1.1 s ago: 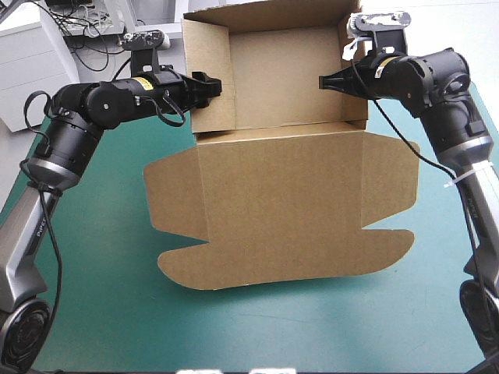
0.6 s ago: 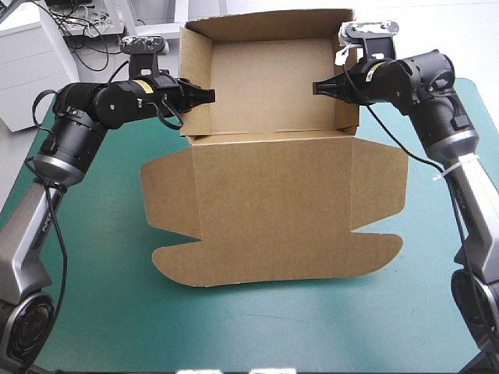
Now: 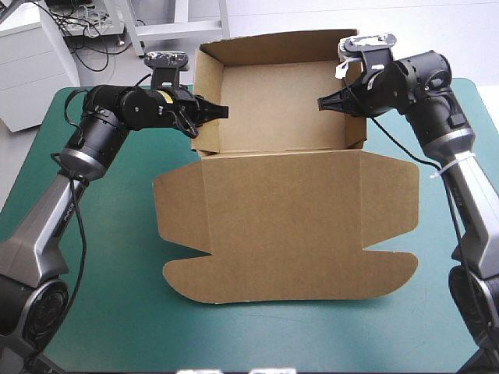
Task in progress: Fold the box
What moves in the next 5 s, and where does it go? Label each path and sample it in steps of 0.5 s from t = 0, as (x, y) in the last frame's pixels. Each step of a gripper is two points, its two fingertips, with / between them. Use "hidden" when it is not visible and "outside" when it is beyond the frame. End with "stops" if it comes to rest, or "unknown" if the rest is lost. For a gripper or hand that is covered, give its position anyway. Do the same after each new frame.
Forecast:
brown cardboard box: (285, 179) (281, 223) (271, 241) (272, 247) (279, 253) (282, 255) (282, 255) (282, 255) (282, 255) (287, 253) (317, 228)
left gripper: (205, 125)/(200, 123) (208, 157)/(203, 156) (204, 172)/(199, 172) (205, 179)/(201, 178) (218, 189)/(195, 182) (215, 179)/(182, 169) (188, 159)/(163, 151) (156, 293)/(143, 271) (149, 353)/(140, 323) (146, 361)/(140, 327) (146, 362)/(140, 326)
right gripper: (349, 113)/(356, 114) (334, 141)/(341, 141) (321, 162)/(327, 161) (321, 169)/(327, 167) (305, 172)/(337, 166) (302, 167)/(343, 160) (312, 149)/(352, 141) (318, 151)/(353, 142) (313, 170)/(344, 163) (323, 167)/(331, 165) (344, 133)/(350, 131)

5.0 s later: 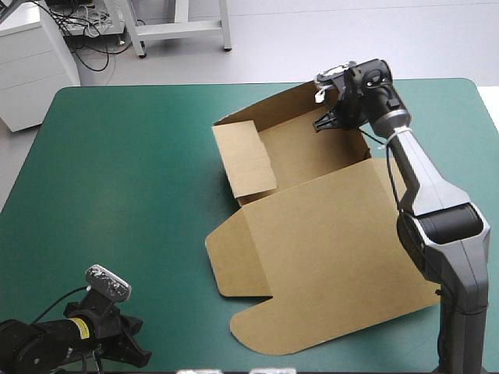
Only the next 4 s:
brown cardboard box: (320, 226) (379, 200) (430, 198) (432, 208) (437, 202) stops
right gripper: (345, 130)/(352, 128) (427, 119)/(432, 118) (497, 128)/(497, 130) (493, 136)/(497, 142) (487, 132)/(497, 138) (462, 131)/(485, 133) (395, 183)/(426, 182) (368, 277)/(384, 259) (375, 331)/(386, 295)

